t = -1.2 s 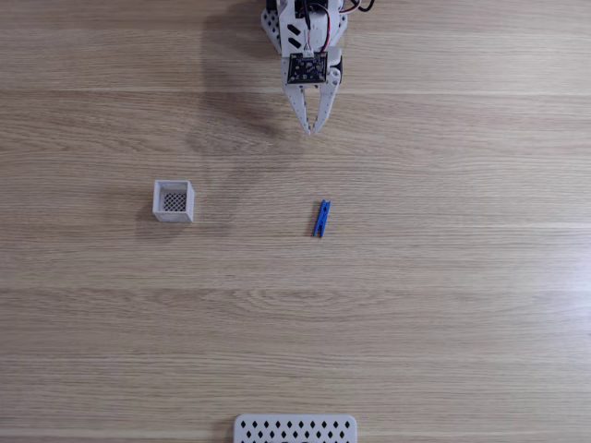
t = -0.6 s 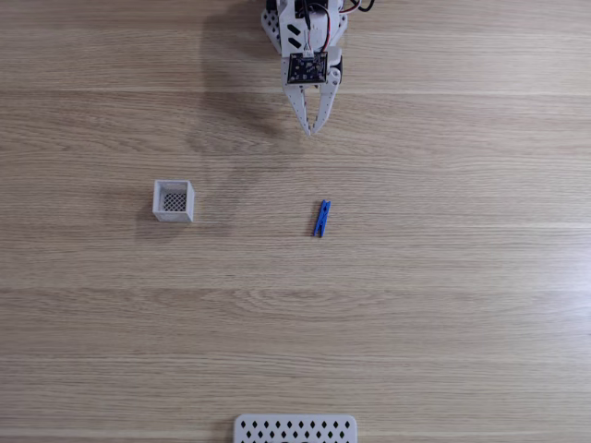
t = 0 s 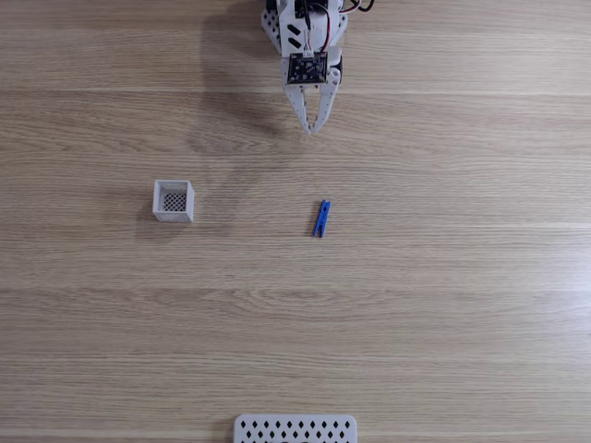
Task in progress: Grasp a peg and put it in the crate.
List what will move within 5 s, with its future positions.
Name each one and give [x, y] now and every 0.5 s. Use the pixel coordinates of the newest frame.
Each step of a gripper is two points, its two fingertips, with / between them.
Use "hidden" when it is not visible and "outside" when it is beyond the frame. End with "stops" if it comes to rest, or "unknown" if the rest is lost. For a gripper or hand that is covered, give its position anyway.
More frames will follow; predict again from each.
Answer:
blue clothes peg: [321, 219] [321, 219] [321, 219] hidden hidden hidden hidden [245, 206] [174, 189] [151, 199] [150, 203]
gripper: [311, 133]/[311, 133] [308, 119]/[308, 119] [335, 183]/[354, 186] [327, 215]/[348, 220] [313, 214]/[333, 220] [312, 212]/[318, 213] [315, 235]/[320, 236] [235, 206]/[241, 207] [166, 183]/[171, 187] [148, 204]/[153, 208] [144, 201]/[149, 204]

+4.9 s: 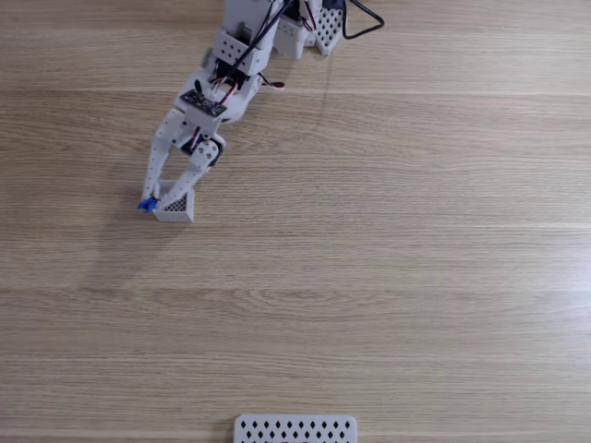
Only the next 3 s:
blue clothes peg: [149, 204] [155, 197] [167, 205] stops
gripper: [146, 204]/[151, 207] [154, 196]/[159, 199] [161, 201]/[167, 205] [161, 200]/[162, 200] [177, 184]/[177, 184] [273, 164]/[273, 164] [278, 161]/[278, 161]

